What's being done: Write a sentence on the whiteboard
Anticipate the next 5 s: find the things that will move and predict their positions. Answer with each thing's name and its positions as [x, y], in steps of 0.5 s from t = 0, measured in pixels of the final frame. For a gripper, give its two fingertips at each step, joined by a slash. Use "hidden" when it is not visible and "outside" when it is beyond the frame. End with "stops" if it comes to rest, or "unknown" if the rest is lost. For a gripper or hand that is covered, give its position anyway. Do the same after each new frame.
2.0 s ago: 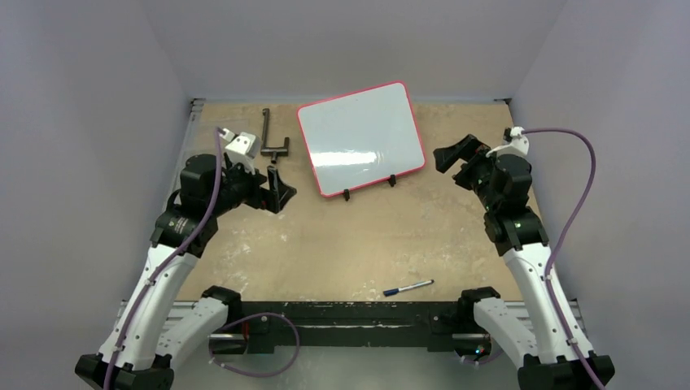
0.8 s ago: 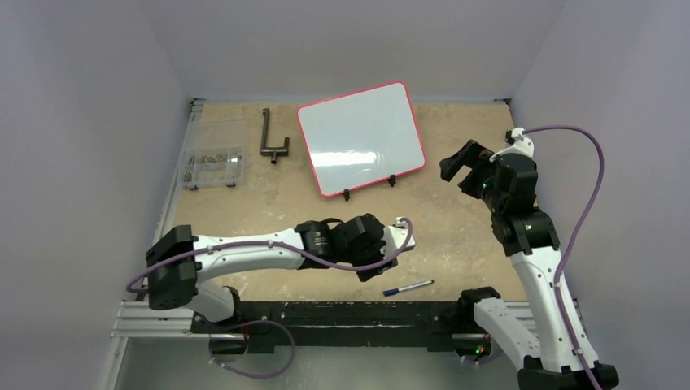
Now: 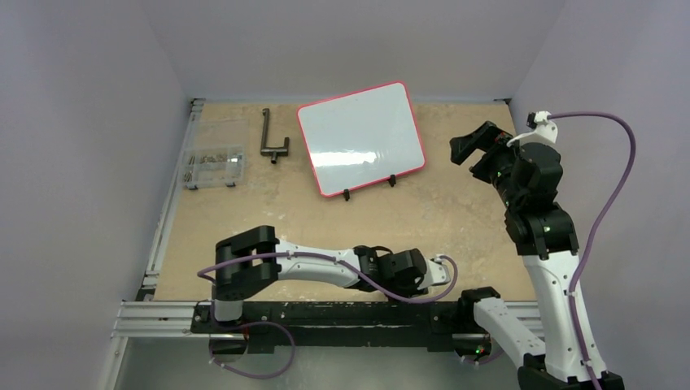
white marker pen: hidden hidden hidden [373, 205] [359, 188] [351, 179] [357, 190] [355, 195] [355, 197] [358, 192] [359, 187]
robot's left gripper: [403, 284]/[406, 295] [403, 291]/[404, 294] [397, 283]/[397, 283] [376, 232]/[376, 232] [339, 196]/[339, 196] [338, 194]/[338, 194] [344, 203]/[344, 203] [346, 207]/[346, 207] [345, 208]/[346, 210] [338, 199]/[345, 215] [344, 209]/[344, 210]
robot's right gripper: [453, 139]/[481, 153] [451, 139]/[480, 153] [448, 142]/[476, 155] [424, 154]/[449, 157] [407, 174]/[422, 164] [386, 191]/[395, 182] [352, 198]/[361, 191] [347, 197]/[350, 194] [347, 201]/[347, 201] [350, 188]/[351, 187] [350, 190]/[351, 190]

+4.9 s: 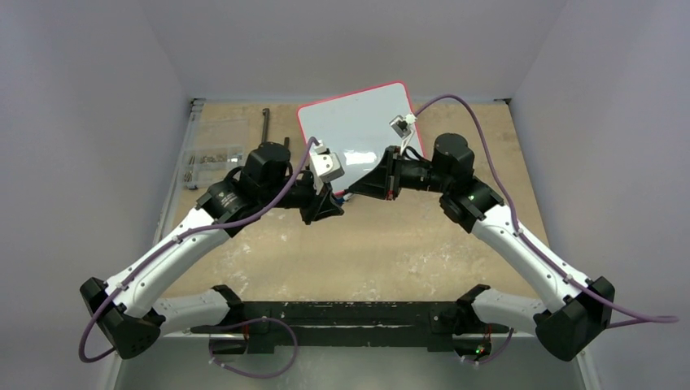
white marker pen: [359, 187] [359, 187] [358, 191] [357, 192] [356, 193] [356, 195] [358, 193] [374, 182] [398, 181] [422, 177] [429, 182]
robot's left gripper: [343, 208]/[344, 210] [343, 208]/[343, 210] [342, 211]/[343, 213] [344, 212]/[344, 214] [343, 214]/[343, 215] [342, 215]/[343, 217] [342, 214]/[343, 216] [337, 208]/[338, 210] [337, 209]/[338, 211] [346, 236]/[347, 237] [348, 249]/[350, 251]
robot's right gripper: [350, 189]/[350, 189] [350, 203]/[354, 197] [348, 204]/[351, 200] [348, 204]/[349, 202] [346, 203]/[348, 202] [346, 203]/[346, 202] [347, 202]/[348, 202] [375, 183]/[375, 183] [394, 181]/[394, 181] [416, 176]/[417, 176] [421, 182]/[422, 182]

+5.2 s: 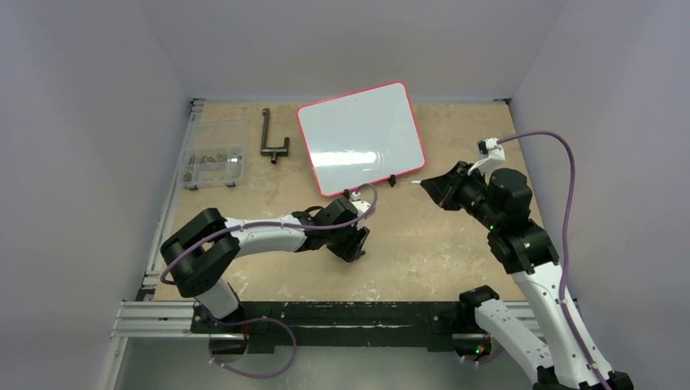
white marker pen: [432, 184] [434, 181] [434, 180] [434, 183] [428, 189] [423, 191] [422, 192] [422, 192] [422, 194] stops
red-framed whiteboard: [362, 138] [362, 138] [362, 138] [362, 138] [362, 138] [362, 138] [362, 139] [363, 140] [364, 149] [366, 172] [368, 188]
robot's left gripper: [347, 248]/[358, 256] [341, 212]/[362, 230] [322, 135]/[346, 151] [333, 99]/[354, 110] [329, 81]/[348, 87] [313, 89]/[324, 89] [318, 113]/[323, 112] [321, 113]/[321, 113] [321, 123]/[321, 123] [322, 145]/[322, 145] [324, 166]/[324, 166]
robot's right gripper: [424, 181]/[424, 181] [424, 177]/[425, 178] [425, 176]/[425, 176] [425, 180]/[426, 180] [417, 190]/[418, 190] [412, 190]/[413, 190] [412, 191]/[413, 191] [412, 192]/[413, 192] [412, 194]/[412, 194] stops

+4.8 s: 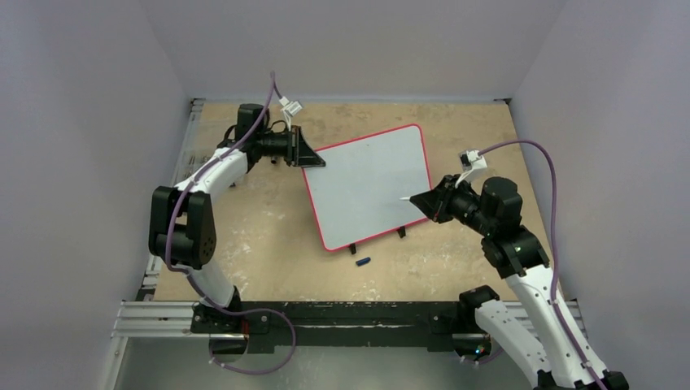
white marker pen: [422, 197] [422, 200] [423, 200] [423, 200] [420, 201] [419, 201] [416, 200] [414, 200] [407, 199] [386, 201] [361, 210]
robot's left gripper: [325, 163]/[325, 163] [321, 168]/[323, 169] [315, 166]/[322, 169] [308, 148]/[321, 155] [320, 146]/[329, 148] [329, 160]/[334, 161] [334, 160]/[334, 160] [331, 166]/[331, 166] stops
robot's right gripper: [413, 197]/[413, 197] [413, 200]/[414, 200] [413, 200]/[414, 200] [413, 200]/[414, 200] [411, 199]/[412, 199] [411, 201]/[412, 201] [411, 201]/[412, 201] [410, 200]/[411, 200] [402, 199]/[402, 198] [369, 199]/[370, 198] [352, 208]/[353, 207]

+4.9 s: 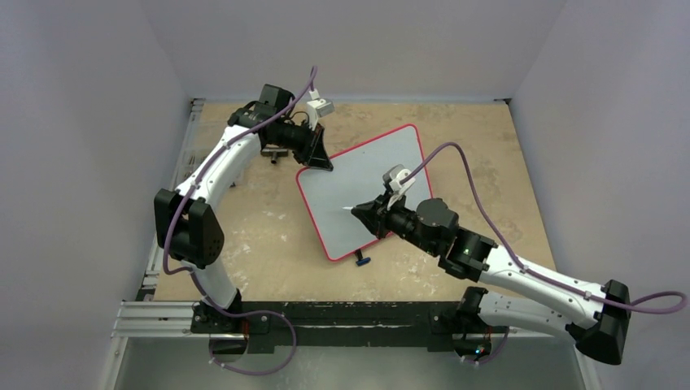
white marker pen: [363, 211] [350, 205] [343, 201] [341, 201] [334, 200] [330, 195] [329, 192] [330, 188] [329, 186] [328, 190] [332, 193]
robot's right gripper: [354, 209]/[354, 208] [342, 202]/[343, 201] [334, 198]/[335, 197] [332, 196]/[333, 195] [325, 193]/[326, 192] [323, 187]/[324, 186] [322, 184]/[323, 183] [323, 179]/[323, 178] [323, 178]/[324, 177] [320, 181]/[321, 180] [325, 187]/[326, 186]

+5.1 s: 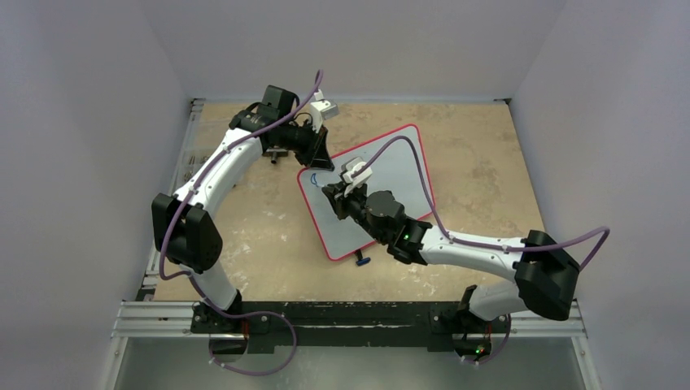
white marker pen: [333, 194] [334, 195] [336, 199] [339, 198] [350, 190] [344, 193] [343, 193] [343, 190] [343, 188] stops
robot's right gripper: [326, 187]/[327, 186] [329, 188]/[330, 188] [324, 197]/[324, 196] [320, 200]/[321, 199] [342, 187]/[342, 186] [336, 188]/[337, 187] [336, 185]/[337, 185] [347, 178]/[348, 177] [338, 179]/[339, 178] stops

